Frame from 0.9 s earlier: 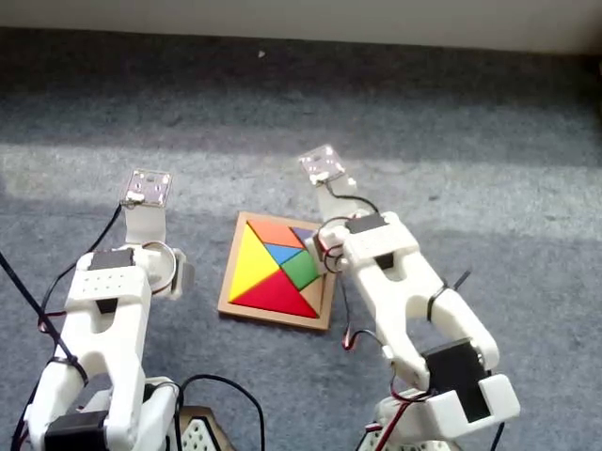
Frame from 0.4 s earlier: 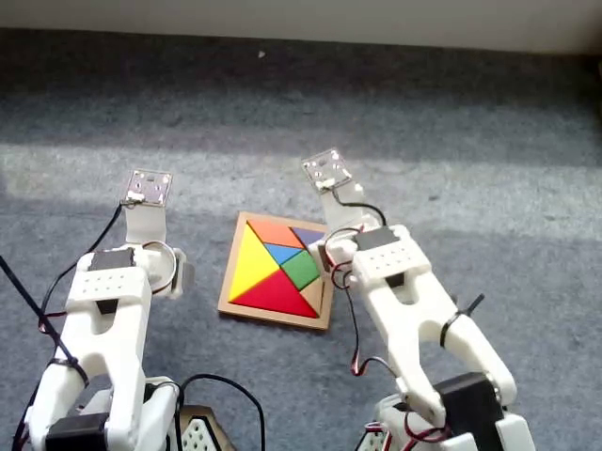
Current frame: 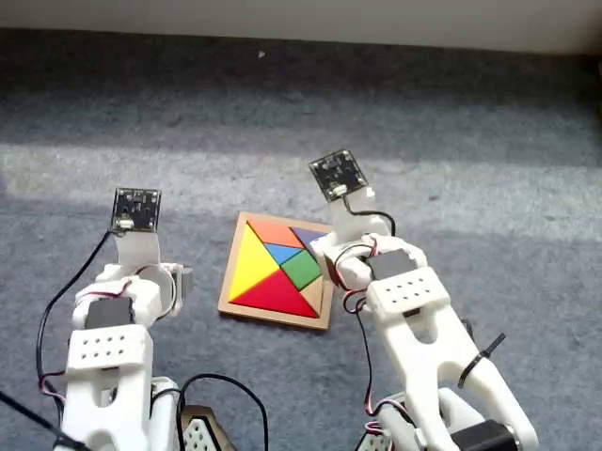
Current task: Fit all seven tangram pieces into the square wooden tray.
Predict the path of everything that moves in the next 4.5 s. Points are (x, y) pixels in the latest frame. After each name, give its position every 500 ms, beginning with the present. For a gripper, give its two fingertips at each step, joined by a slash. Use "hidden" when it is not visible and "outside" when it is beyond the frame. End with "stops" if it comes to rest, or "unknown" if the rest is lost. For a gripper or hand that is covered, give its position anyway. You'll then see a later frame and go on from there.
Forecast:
left gripper: (160, 276)/(149, 276) (158, 285)/(147, 285) (155, 285)/(145, 285) (167, 288)/(158, 285) (179, 297)/(170, 294) (182, 308)/(173, 305) (185, 319)/(177, 316) (187, 326)/(179, 322) stops
right gripper: (335, 241)/(353, 235) (353, 233)/(371, 228) (367, 268)/(383, 263) (384, 282)/(398, 278) (385, 294)/(398, 291) (389, 305)/(402, 303) (393, 317)/(407, 316) (396, 324)/(409, 323) stops

